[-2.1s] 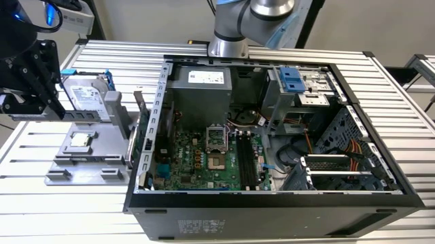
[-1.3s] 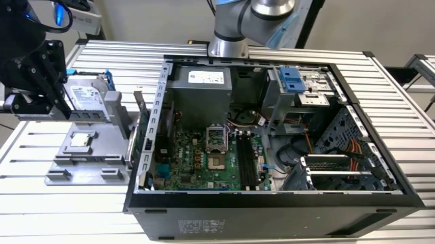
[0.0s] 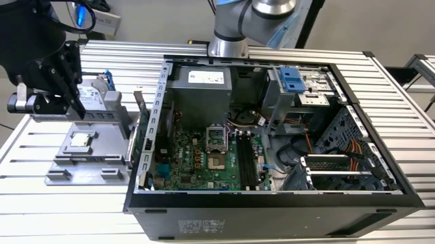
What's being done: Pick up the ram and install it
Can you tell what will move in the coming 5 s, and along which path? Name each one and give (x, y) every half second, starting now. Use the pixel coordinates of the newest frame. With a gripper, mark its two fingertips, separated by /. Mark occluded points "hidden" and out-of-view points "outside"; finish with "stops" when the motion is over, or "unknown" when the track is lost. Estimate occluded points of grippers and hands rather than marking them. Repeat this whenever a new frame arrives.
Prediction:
blue RAM stick: (75, 116) (80, 116) (84, 116) (89, 117) (94, 117) (97, 117) (101, 117) (105, 117) (110, 117) (114, 117) (120, 117)
gripper: (78, 115)/(78, 115) (82, 115)/(82, 115) (87, 115)/(87, 115) (91, 115)/(91, 115) (96, 115)/(96, 115) (100, 115)/(100, 115) (104, 115)/(104, 115) (109, 115)/(109, 115) (113, 115)/(113, 115) (119, 115)/(119, 115) (124, 115)/(124, 115)

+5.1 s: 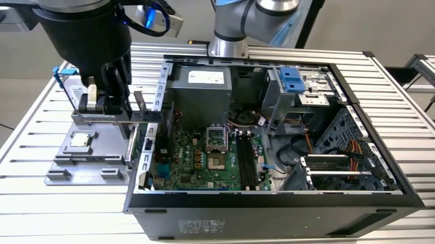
blue RAM stick: (122, 117) (128, 117) (131, 117) (131, 117) (134, 117) (138, 117) (141, 117) (145, 117) (149, 118) (154, 118) (158, 119)
gripper: (126, 115)/(126, 115) (132, 116)/(132, 116) (133, 116)/(133, 116) (133, 116)/(133, 116) (135, 116)/(135, 116) (139, 116)/(139, 116) (144, 116)/(144, 116) (148, 116)/(148, 116) (153, 117)/(153, 117) (158, 117)/(158, 117) (162, 118)/(162, 118)

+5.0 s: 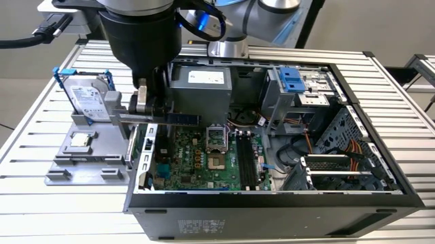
blue RAM stick: (158, 119) (163, 119) (168, 119) (172, 120) (176, 120) (180, 120) (184, 120) (188, 121) (192, 121) (196, 121) (200, 121)
gripper: (162, 118)/(162, 118) (166, 118)/(166, 118) (170, 118)/(170, 118) (175, 119)/(175, 119) (179, 119)/(179, 119) (183, 120)/(183, 120) (188, 120)/(188, 120) (192, 120)/(192, 120) (196, 121)/(196, 121) (200, 121)/(200, 121) (204, 122)/(204, 122)

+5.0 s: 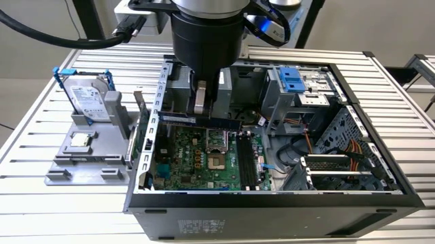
blue RAM stick: (200, 121) (204, 122) (208, 122) (211, 122) (215, 123) (220, 123) (223, 123) (227, 124) (230, 124) (235, 124) (239, 124)
gripper: (204, 122)/(204, 122) (207, 122)/(207, 122) (211, 122)/(211, 122) (215, 123)/(215, 123) (219, 123)/(219, 123) (223, 124)/(223, 124) (226, 124)/(226, 124) (230, 124)/(230, 124) (233, 125)/(233, 125) (237, 125)/(237, 125) (241, 125)/(241, 125)

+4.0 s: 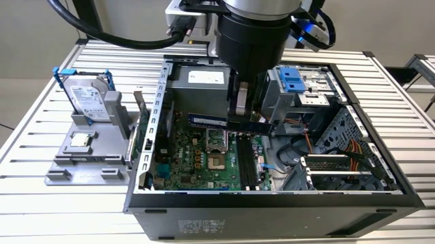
blue RAM stick: (230, 124) (235, 124) (239, 124) (244, 124) (248, 124) (253, 123) (257, 121) (261, 120) (266, 119) (270, 119) (275, 119)
gripper: (233, 125)/(233, 125) (237, 125)/(237, 125) (241, 125)/(241, 125) (246, 125)/(246, 125) (251, 124)/(251, 124) (256, 123)/(256, 123) (259, 121)/(259, 121) (261, 120)/(261, 120) (266, 119)/(266, 119) (271, 119)/(271, 119) (276, 119)/(276, 119)

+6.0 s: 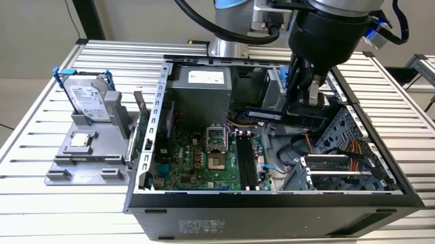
blue RAM stick: (285, 119) (288, 119) (290, 118) (290, 118) (288, 113) (287, 109) (286, 106) (284, 104) (283, 101) stops
gripper: (286, 119)/(286, 119) (291, 119)/(291, 119) (291, 119)/(291, 119) (291, 118)/(291, 118) (290, 114)/(290, 114) (288, 110)/(288, 110) (287, 106)/(287, 106) (286, 103)/(286, 103) stops

